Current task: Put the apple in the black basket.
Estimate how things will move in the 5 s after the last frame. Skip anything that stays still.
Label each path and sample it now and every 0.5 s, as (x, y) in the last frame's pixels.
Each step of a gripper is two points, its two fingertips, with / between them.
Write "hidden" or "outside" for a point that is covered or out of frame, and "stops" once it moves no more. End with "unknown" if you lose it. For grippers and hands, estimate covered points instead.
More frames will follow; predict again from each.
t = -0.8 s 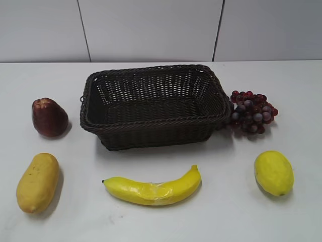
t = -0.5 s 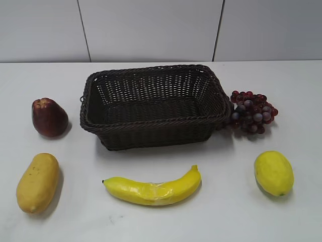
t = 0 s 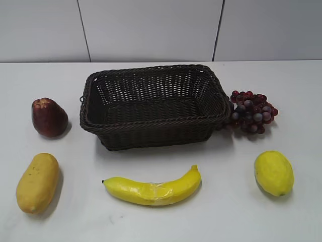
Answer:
dark red apple: (50, 117) (50, 117) (50, 117) (51, 116) (71, 91) (91, 65) (112, 40) (133, 88) (145, 109) stops
robot's left gripper: outside outside outside/(8, 76) (29, 100)/(59, 102) (39, 115)/(65, 117) (32, 78)/(58, 79) (105, 26)/(132, 29) (140, 93)/(164, 98) (139, 102)/(164, 108) (123, 49)/(151, 56) (2, 2)/(31, 4)

